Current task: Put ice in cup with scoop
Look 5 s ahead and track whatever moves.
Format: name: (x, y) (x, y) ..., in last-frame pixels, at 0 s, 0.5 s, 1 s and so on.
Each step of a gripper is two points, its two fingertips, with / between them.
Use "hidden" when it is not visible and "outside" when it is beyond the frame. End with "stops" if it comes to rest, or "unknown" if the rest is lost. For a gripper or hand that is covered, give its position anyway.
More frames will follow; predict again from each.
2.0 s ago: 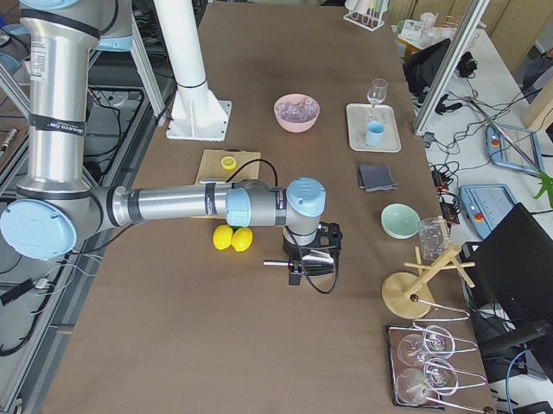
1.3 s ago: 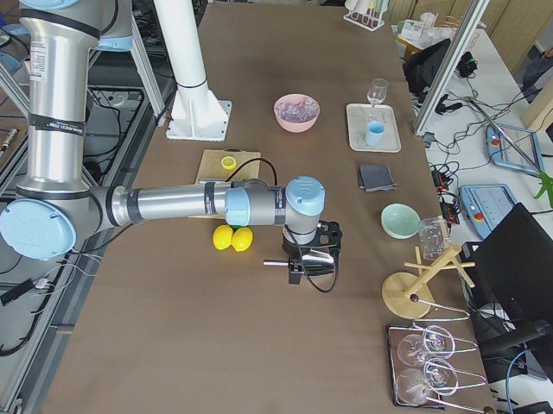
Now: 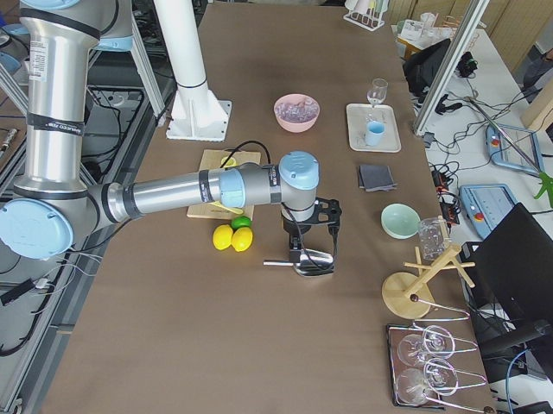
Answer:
metal scoop: (305, 263) (305, 263) (305, 263) (305, 263) (305, 263) (305, 263) (305, 263) (305, 263) (305, 263) (304, 260) (305, 251)
robot's left gripper: outside/(310, 1) outside outside/(311, 3) (315, 23)/(305, 27) (313, 40)/(299, 42) (311, 53)/(295, 55) (307, 66)/(290, 68) (304, 72)/(286, 72) (299, 85)/(281, 84) (300, 89)/(282, 88) (302, 95)/(284, 95)
robot's right gripper: (296, 231)/(295, 259) (296, 226)/(294, 253) (292, 226)/(289, 253) (287, 240)/(285, 266) (284, 246)/(281, 272) (284, 243)/(281, 268) (283, 246)/(281, 270) (276, 250)/(275, 274) (274, 256)/(273, 276) (274, 263)/(274, 269) (273, 256)/(273, 261)

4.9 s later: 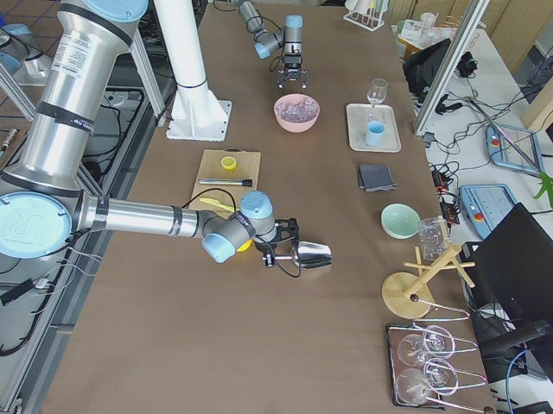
metal scoop: (303, 256) (311, 229) (316, 202) (317, 174) (312, 143) (306, 124) (300, 116) (296, 111) stops
robot's left gripper: (301, 94)/(284, 94) (303, 98)/(286, 98) (305, 100)/(287, 101) (306, 103)/(288, 103) (306, 105)/(288, 105) stops
robot's right gripper: (272, 258)/(273, 263) (278, 234)/(279, 239) (288, 215)/(291, 219) (292, 191)/(296, 195) (298, 159)/(303, 161) (295, 135)/(301, 137) (289, 126)/(294, 127) (289, 117)/(294, 118) (291, 111)/(296, 111) (288, 114)/(293, 115) (286, 119)/(291, 119)

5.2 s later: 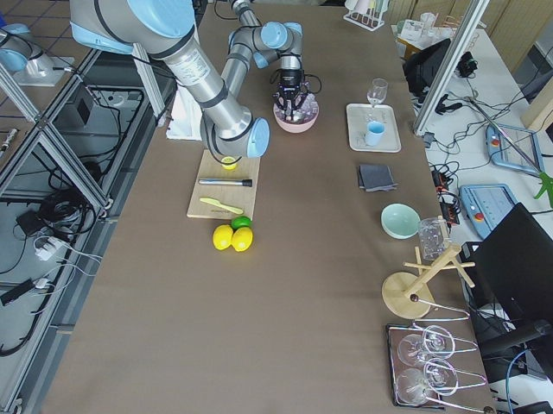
metal scoop: (296, 112) (298, 114) (299, 117) (301, 118) (303, 120) (303, 119) (303, 117) (303, 114) (305, 110) (317, 112) (331, 115)
clear ice cube: hidden hidden hidden hidden (322, 117) (323, 122) (324, 129) stops
robot's right gripper: (286, 121)/(291, 121) (286, 131)/(291, 131) (287, 139)/(291, 139) (287, 140)/(292, 141) (289, 138)/(294, 138) (290, 137)/(295, 138) (290, 135)/(294, 136) (288, 134)/(293, 135) (289, 131)/(293, 132) (292, 129)/(297, 131) (304, 133)/(308, 136)

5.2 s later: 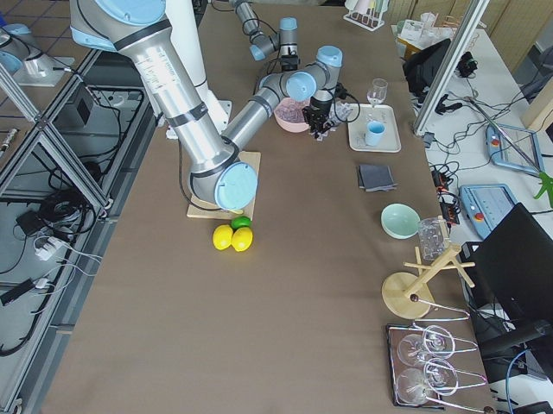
metal scoop: (336, 116) (352, 121) (367, 126) (369, 128) (369, 129) (370, 129) (368, 127) (366, 126) (365, 125) (364, 125) (353, 151)
robot's left gripper: (300, 96)/(282, 97) (308, 76)/(291, 76) (315, 67)/(298, 67) (326, 49)/(310, 49) (329, 23)/(316, 23) (328, 2)/(321, 3) outside outside outside stops
robot's right gripper: (312, 135)/(316, 137) (336, 137)/(340, 140) (344, 141)/(348, 144) (348, 142)/(352, 144) (350, 140)/(355, 142) (351, 138)/(356, 141) (352, 136)/(356, 138) (350, 133)/(355, 135) (350, 134)/(355, 136) (350, 134)/(355, 136) (344, 145)/(349, 147)

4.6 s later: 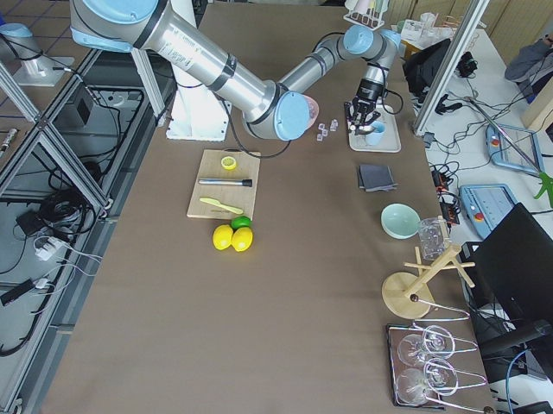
metal scoop: (364, 125) (349, 162) (335, 198) (326, 226) (321, 248) (315, 270) (313, 276) stops
robot's right gripper: (349, 134)/(354, 136) (337, 154)/(342, 157) (303, 195)/(306, 199) (277, 254)/(277, 260) (268, 271)/(267, 277) (276, 273)/(276, 279) (277, 272)/(276, 278) (277, 272)/(276, 278) (277, 273)/(277, 279) (278, 267)/(278, 282) (282, 260)/(282, 287)

